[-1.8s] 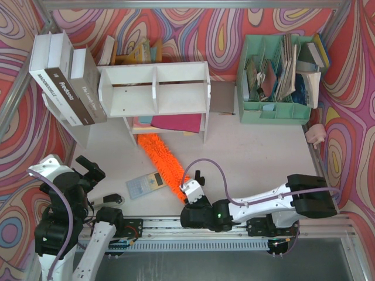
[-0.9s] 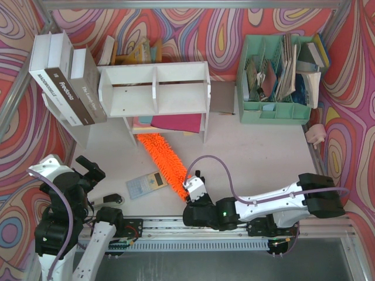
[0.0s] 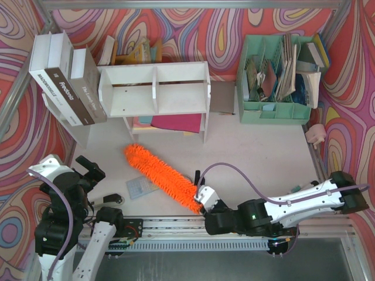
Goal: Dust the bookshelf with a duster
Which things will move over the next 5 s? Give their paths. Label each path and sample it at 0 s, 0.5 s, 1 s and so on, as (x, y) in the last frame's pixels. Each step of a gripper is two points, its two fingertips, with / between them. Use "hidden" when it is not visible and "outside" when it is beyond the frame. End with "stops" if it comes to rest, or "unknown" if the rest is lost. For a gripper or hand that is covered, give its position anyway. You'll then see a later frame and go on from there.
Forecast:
orange fluffy duster: (179, 188) (170, 164) (191, 145) (221, 129) (240, 118) (227, 116) (222, 127) (221, 126) (220, 127) (220, 134) (220, 141)
robot's right gripper: (207, 216)/(211, 211) (202, 205)/(206, 200) (217, 177)/(222, 173) (238, 165)/(244, 164) (239, 167)/(245, 167) (228, 158)/(234, 157) (223, 167)/(228, 166) (222, 164)/(227, 164) (223, 174)/(228, 173) (222, 165)/(227, 164) (223, 175)/(229, 174)

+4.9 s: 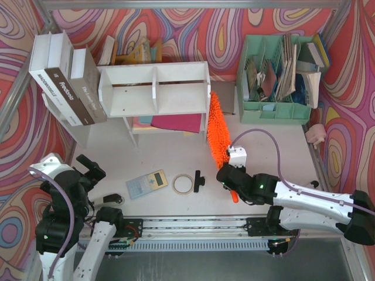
orange fluffy duster: (220, 140) (221, 141) (222, 134) (223, 134) (223, 143) (223, 141) (224, 135) (225, 127) (224, 124) stops
robot's right gripper: (223, 177)/(229, 176) (223, 173)/(228, 172) (223, 171)/(229, 170) (224, 173)/(230, 172) (225, 177)/(230, 176) (226, 187)/(231, 186) (224, 178)/(229, 177) (228, 158)/(234, 157) (226, 161)/(232, 161) (224, 160)/(229, 159) (228, 153)/(233, 153)

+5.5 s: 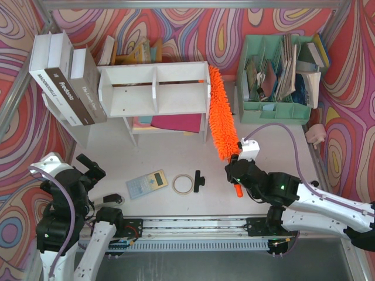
orange fluffy duster: (225, 129) (227, 118) (226, 128) (225, 141) (224, 146) (227, 130) (224, 143) (238, 109) (216, 108) (181, 146) (167, 165)
robot's right gripper: (226, 168)/(231, 167) (228, 155)/(234, 155) (228, 171)/(233, 171) (227, 168)/(232, 167) (228, 180)/(233, 179) (227, 168)/(232, 167) (228, 179)/(233, 178) (236, 153)/(241, 153) (229, 156)/(234, 154) (214, 185)/(217, 180) (206, 194)/(208, 189)

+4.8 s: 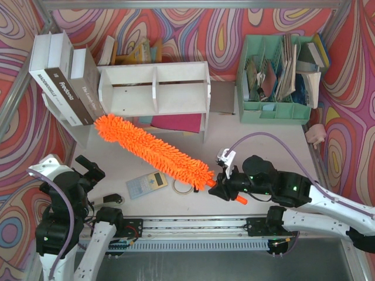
orange fluffy duster: (171, 161) (161, 172) (145, 173) (129, 167) (127, 163) (125, 158) (133, 157) (133, 159) (134, 162) (140, 165) (139, 165)
robot's right gripper: (208, 192)/(211, 187) (199, 202)/(201, 197) (174, 196)/(178, 192) (150, 195)/(154, 192) (147, 193)/(152, 190) (146, 187)/(150, 183) (146, 185)/(150, 182) (154, 188)/(159, 186) (150, 196)/(155, 193) (150, 197)/(156, 194) (151, 201)/(156, 199)

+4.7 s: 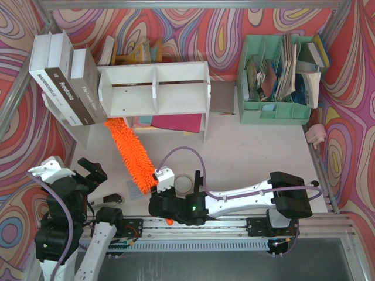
orange fluffy duster: (139, 167) (138, 163) (137, 166) (134, 165) (129, 168) (123, 171) (118, 162) (119, 162) (124, 156) (122, 160) (120, 162)
robot's right gripper: (151, 199)/(156, 197) (151, 196)/(157, 194) (157, 201)/(162, 199) (151, 199)/(156, 196) (145, 210)/(150, 207) (145, 201)/(149, 198) (136, 191)/(141, 188) (141, 195)/(145, 192) (144, 186)/(149, 183) (135, 192)/(140, 189) (143, 189)/(148, 187)

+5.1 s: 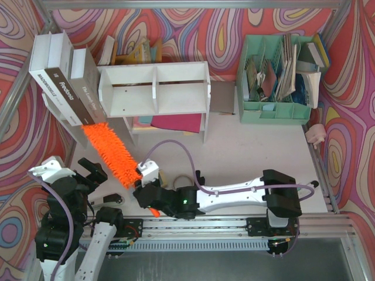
orange fluffy duster: (120, 162) (113, 164) (115, 165) (117, 168) (119, 169) (118, 165) (117, 157) (122, 153) (131, 153) (138, 156) (139, 156)
robot's right gripper: (134, 193)/(139, 190) (133, 199)/(138, 195) (136, 199)/(141, 196) (140, 202)/(144, 199) (139, 196)/(144, 192) (141, 197)/(145, 194) (136, 188)/(140, 185) (140, 187)/(144, 183) (148, 184)/(153, 181) (151, 189)/(156, 187) (152, 187)/(157, 184)

